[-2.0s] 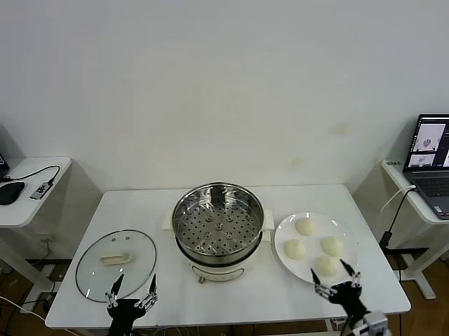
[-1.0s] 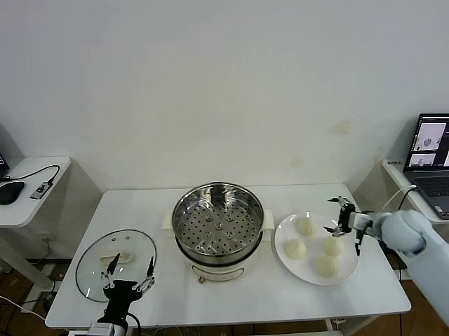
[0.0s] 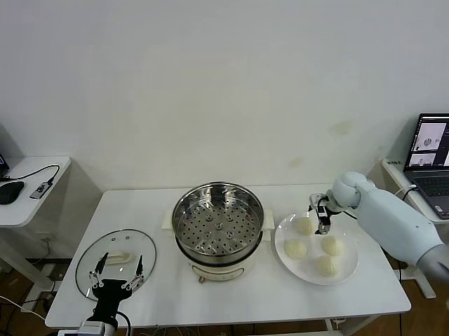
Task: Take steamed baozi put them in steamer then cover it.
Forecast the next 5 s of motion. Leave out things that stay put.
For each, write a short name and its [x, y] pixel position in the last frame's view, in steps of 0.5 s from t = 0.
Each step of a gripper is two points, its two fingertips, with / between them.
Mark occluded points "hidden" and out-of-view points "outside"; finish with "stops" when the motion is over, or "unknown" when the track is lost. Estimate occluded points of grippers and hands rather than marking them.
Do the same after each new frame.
white baozi: [305, 226] [305, 226] [304, 225] [308, 216] [290, 176] [239, 177] [218, 197] [216, 201] [213, 204] stops
robot's left gripper: [106, 240]/[140, 243] [106, 239]/[140, 243] [106, 239]/[140, 242] [107, 240]/[141, 243] [109, 243]/[143, 245] [105, 241]/[139, 242] [102, 241]/[136, 241] [101, 240]/[136, 240] [101, 239]/[136, 239] [100, 233]/[136, 234] [97, 231]/[133, 232]
robot's right gripper: [308, 204]/[314, 226] [304, 209]/[308, 228] [306, 211]/[309, 224] [305, 190]/[309, 203] [270, 155]/[275, 170] [222, 173]/[231, 185] [209, 190]/[221, 199] [205, 195]/[219, 201] [203, 187]/[227, 198] [244, 178]/[262, 199] [296, 199]/[307, 225]

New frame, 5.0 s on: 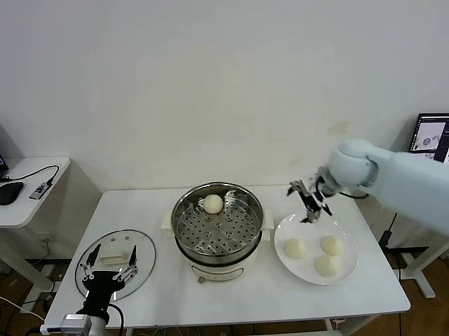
white baozi: [295, 249] [295, 249] [295, 249] [295, 248] [290, 243] [265, 224] [239, 204] [207, 208] [194, 219] stops
robot's right gripper: [296, 199]/[307, 225] [302, 221]/[310, 247] [294, 230]/[301, 254] [292, 234]/[297, 253] [296, 227]/[300, 242] [289, 187]/[293, 204] [235, 182]/[238, 200] [200, 199]/[201, 216] [191, 205]/[192, 225] [211, 187]/[215, 213] [284, 201]/[294, 228]

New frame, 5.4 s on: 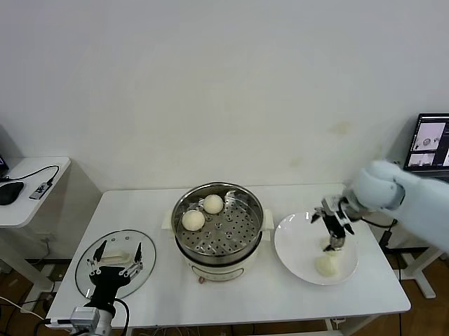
white baozi: [327, 265] [327, 265] [325, 257] [323, 246] [321, 235] [276, 204] [235, 209] [217, 227] [212, 237] stops
robot's left gripper: [104, 228]/[138, 230] [101, 229]/[135, 231] [100, 230]/[135, 232] [100, 229]/[135, 231] [101, 228]/[135, 230] [99, 227]/[134, 229] [94, 227]/[130, 228] [92, 229]/[128, 230] [94, 228]/[130, 228] [95, 224]/[130, 226] [102, 222]/[136, 225]
robot's right gripper: [317, 225]/[329, 253] [331, 242]/[342, 269] [325, 247]/[334, 271] [325, 250]/[331, 266] [315, 211]/[320, 227] [267, 174]/[273, 190] [219, 201]/[231, 216] [204, 224]/[219, 234] [201, 224]/[224, 235] [220, 200]/[242, 219] [287, 195]/[300, 221]

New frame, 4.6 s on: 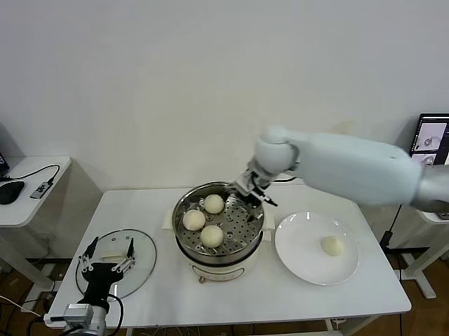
white baozi: [333, 246] [333, 246] [333, 246] [333, 243] [333, 241] [330, 234] [313, 215] [281, 200] [248, 206] [238, 210] [231, 214]
robot's right gripper: [235, 194]/[254, 217] [302, 199]/[313, 226] [336, 218]/[343, 244] [340, 225]/[345, 250] [333, 229]/[337, 247] [332, 221]/[335, 234] [312, 198]/[314, 213] [275, 184]/[276, 200] [242, 195]/[243, 211] [235, 197]/[236, 212] [230, 199]/[231, 216]

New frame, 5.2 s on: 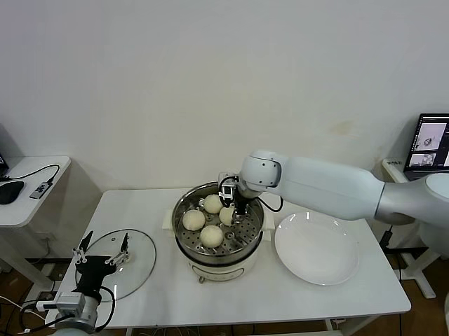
robot's left gripper: [91, 217]/[125, 220] [88, 216]/[123, 218] [91, 215]/[125, 216] [90, 219]/[125, 220] [79, 221]/[109, 234] [96, 231]/[108, 249] [101, 238]/[106, 257] [104, 227]/[107, 246] [108, 219]/[112, 237] [108, 219]/[112, 233] [106, 227]/[108, 230]
robot's right gripper: [230, 196]/[231, 218] [238, 185]/[239, 212] [247, 171]/[240, 199] [271, 160]/[250, 182] [346, 186]/[316, 195] [394, 210]/[359, 211] [406, 224]/[370, 222] [407, 233]/[371, 230] [403, 239]/[368, 235] [397, 241]/[362, 238] [395, 240]/[360, 238]

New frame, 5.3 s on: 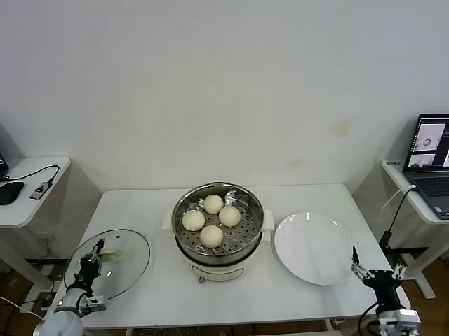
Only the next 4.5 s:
glass lid with cream handle: [107, 265] [105, 249] [123, 221] [172, 215] [201, 213] [209, 216] [217, 218] stops
robot's left gripper: [101, 226]/[102, 228] [88, 207]/[90, 208] [113, 177]/[114, 179] [164, 172]/[165, 174] [195, 170]/[196, 172] [208, 173]/[209, 175] [214, 175]/[214, 177] [214, 177]/[214, 179] stops
robot's right gripper: [393, 238]/[358, 237] [383, 236]/[348, 237] [367, 239]/[334, 241] [356, 240]/[324, 243] [353, 242]/[322, 245] [351, 243]/[320, 246] [350, 243]/[319, 247] [348, 244]/[318, 247] stops

